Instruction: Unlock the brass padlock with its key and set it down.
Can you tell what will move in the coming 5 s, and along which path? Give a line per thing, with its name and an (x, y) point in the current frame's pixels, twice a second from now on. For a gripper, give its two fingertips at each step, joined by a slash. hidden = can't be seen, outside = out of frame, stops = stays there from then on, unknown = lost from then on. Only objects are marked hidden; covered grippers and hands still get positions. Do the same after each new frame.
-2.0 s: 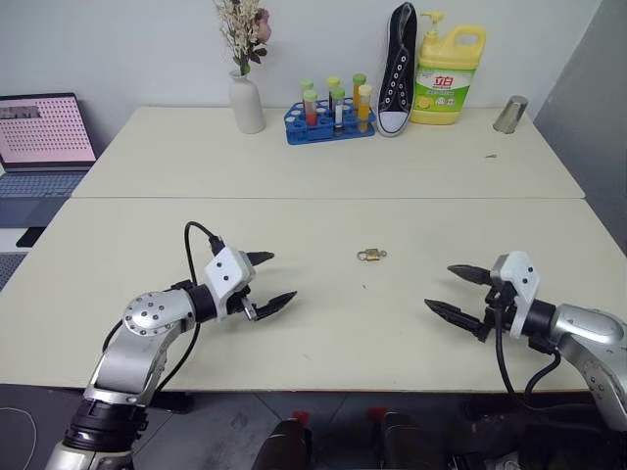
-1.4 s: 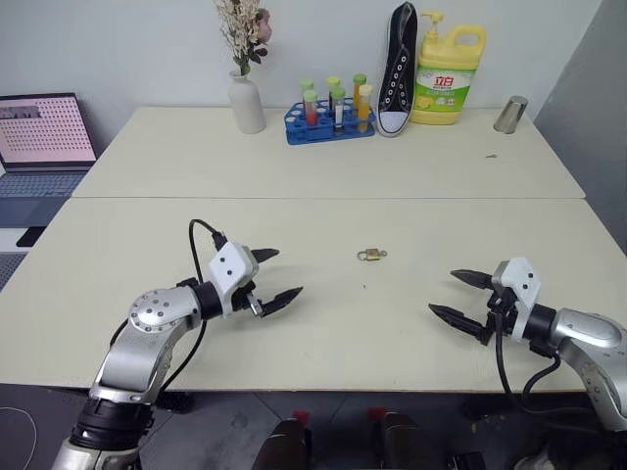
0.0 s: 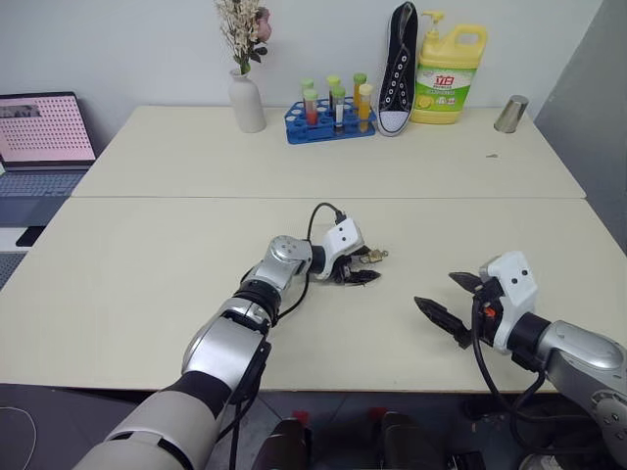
brass padlock: (372, 257) (375, 259) (348, 269) (340, 283) (343, 291) (346, 290) (351, 296) (352, 292) stops
small metal key: (384, 254) (386, 256) (363, 267) (357, 283) (361, 292) (362, 291) (365, 298) (367, 293) stops
left gripper: (371, 250)/(381, 275) (374, 253)/(380, 266) (350, 261)/(352, 277) (343, 273)/(342, 291) (347, 280)/(345, 298) (350, 279)/(348, 297) (355, 286)/(352, 303) (356, 282)/(352, 298) stops
right gripper: (448, 274)/(414, 297) (449, 273)/(415, 297) (425, 266)/(397, 298) (391, 269)/(371, 298) (364, 278)/(354, 299) (360, 287)/(358, 291) (363, 295)/(362, 298) (364, 291)/(363, 294) (369, 292)/(362, 300) (370, 279)/(362, 292) (385, 274)/(374, 301)

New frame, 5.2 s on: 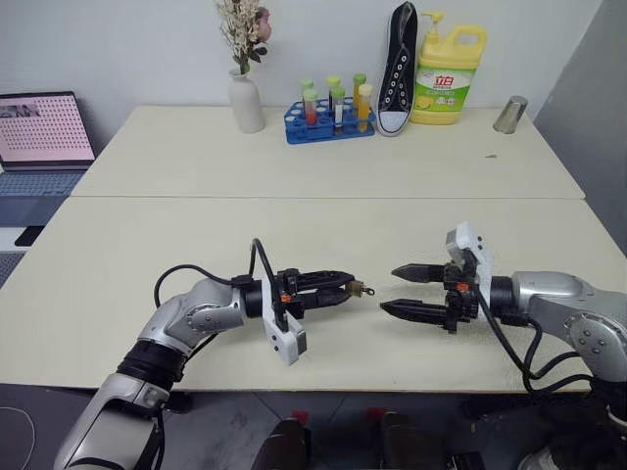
brass padlock: (352, 288) (351, 288) (351, 287) (351, 287) (354, 282) (354, 284) (353, 286) (353, 284) (349, 285) (341, 287) (339, 289)
left gripper: (355, 277)/(352, 294) (355, 278)/(352, 295) (355, 278)/(351, 295) (355, 278)/(351, 295) (338, 267)/(342, 307) (326, 257)/(332, 269) (346, 283)/(348, 290) (347, 279)/(351, 285) (333, 283)/(337, 300) (310, 294)/(313, 329) (301, 296)/(304, 346)
right gripper: (391, 272)/(379, 305) (374, 275)/(365, 302) (363, 279)/(357, 297) (352, 283)/(348, 292) (355, 279)/(350, 288) (356, 280)/(352, 289) (356, 281)/(351, 291) (356, 282)/(350, 292) (351, 284)/(345, 293) (343, 286)/(338, 296) (343, 288)/(337, 299)

